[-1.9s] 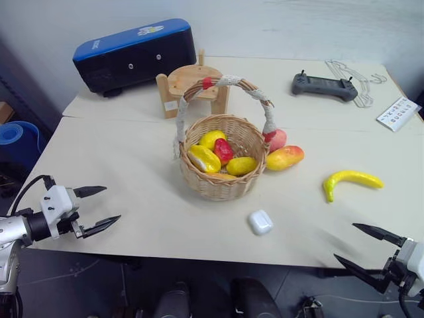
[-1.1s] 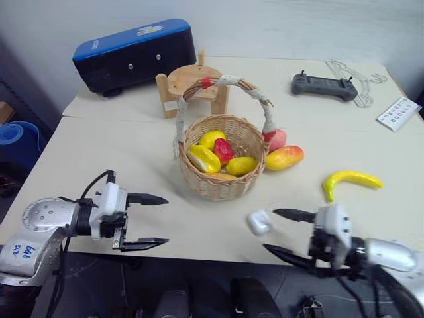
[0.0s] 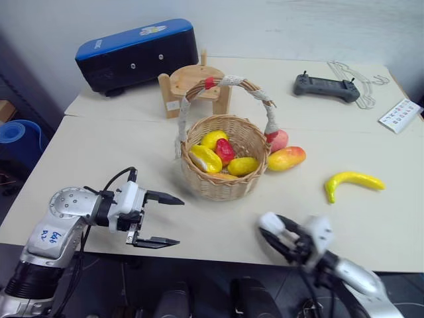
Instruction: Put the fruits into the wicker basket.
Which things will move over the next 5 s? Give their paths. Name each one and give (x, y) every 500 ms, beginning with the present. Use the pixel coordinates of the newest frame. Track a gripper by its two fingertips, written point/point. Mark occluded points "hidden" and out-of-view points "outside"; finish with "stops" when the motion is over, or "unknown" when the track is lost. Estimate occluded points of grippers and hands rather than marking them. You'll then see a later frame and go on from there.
white earbud case: (272, 225) (405, 208) (408, 205) (409, 204) hidden (409, 205) hidden (409, 205) (409, 205) hidden hidden
red and yellow mango: (284, 158) (284, 158) (284, 158) (284, 158) (284, 158) (282, 158) (281, 173) (240, 170) (212, 159) (215, 169) (215, 169)
left gripper: (185, 203)/(180, 242) (192, 184)/(194, 221) (190, 164)/(196, 201) (181, 153)/(190, 188) (174, 151)/(185, 183) (173, 150)/(185, 182) (170, 154)/(181, 186) (165, 158)/(176, 189) (160, 158)/(172, 189) (159, 145)/(172, 178) (149, 118)/(159, 152)
right gripper: (274, 215)/(258, 227) (412, 202)/(388, 205) (416, 199)/(399, 198) (378, 162)/(357, 172) (317, 142)/(300, 167) (287, 146)/(278, 171) (281, 159)/(276, 186) (245, 158)/(236, 187) (226, 149)/(213, 180) (268, 173)/(259, 208) (347, 178)/(325, 196)

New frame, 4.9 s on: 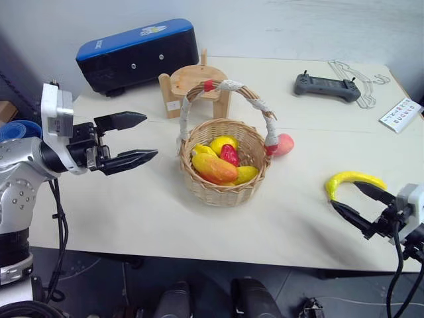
pink peach: (282, 144) (284, 143) (285, 141) (275, 143) (245, 146) (227, 149) stops
yellow banana: (350, 180) (350, 180) (350, 180) (350, 180) (350, 180) (350, 180) (350, 180) (350, 180) (350, 180) (352, 178) (334, 173)
left gripper: (148, 117)/(158, 152) (153, 120)/(163, 153) (158, 122)/(167, 155) (160, 128)/(169, 161) (164, 137)/(171, 169) (167, 141)/(174, 173) (170, 140)/(177, 172) (179, 145)/(183, 178) (181, 150)/(185, 184) stops
right gripper: (353, 182)/(330, 201) (323, 160)/(304, 175) (292, 138)/(278, 150) (278, 134)/(260, 149) (248, 133)/(228, 153) (241, 137)/(220, 163) (286, 157)/(265, 185) (389, 227)/(356, 238) (367, 196)/(335, 197) (344, 173)/(321, 177) (322, 169)/(309, 176)

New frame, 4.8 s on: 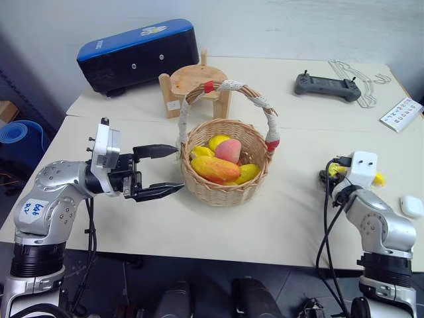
red and yellow mango: (215, 169) (215, 169) (215, 169) (215, 169) (215, 169) (215, 169) (215, 169) (229, 163) (301, 133) (315, 135) (325, 135)
pink peach: (227, 151) (227, 151) (227, 151) (227, 151) (226, 152) (225, 152) (226, 153) (245, 151) (327, 129) (345, 140) (356, 147)
yellow banana: (353, 175) (306, 170) (259, 166) (210, 154) (201, 156) (194, 157) (195, 157) (212, 148) (293, 111) (310, 115) (321, 116)
wicker basket: (224, 155) (224, 155) (224, 155) (224, 155) (224, 155) (224, 155) (224, 155) (242, 152) (322, 126) (334, 130) (341, 131)
left gripper: (179, 149)/(185, 185) (176, 151)/(182, 185) (174, 152)/(180, 185) (172, 153)/(180, 185) (170, 153)/(178, 186) (168, 152)/(177, 185) (169, 149)/(177, 182) (173, 148)/(181, 182) (184, 146)/(190, 179) (168, 154)/(177, 185) (148, 170)/(158, 197)
right gripper: (336, 167)/(322, 172) (302, 173)/(290, 182) (267, 179)/(258, 192) (225, 171)/(217, 185) (244, 171)/(236, 195) (261, 160)/(253, 192) (266, 124)/(258, 149) (266, 138)/(264, 145) (350, 117)/(345, 123) (378, 143)/(357, 158) (374, 183)/(349, 206)

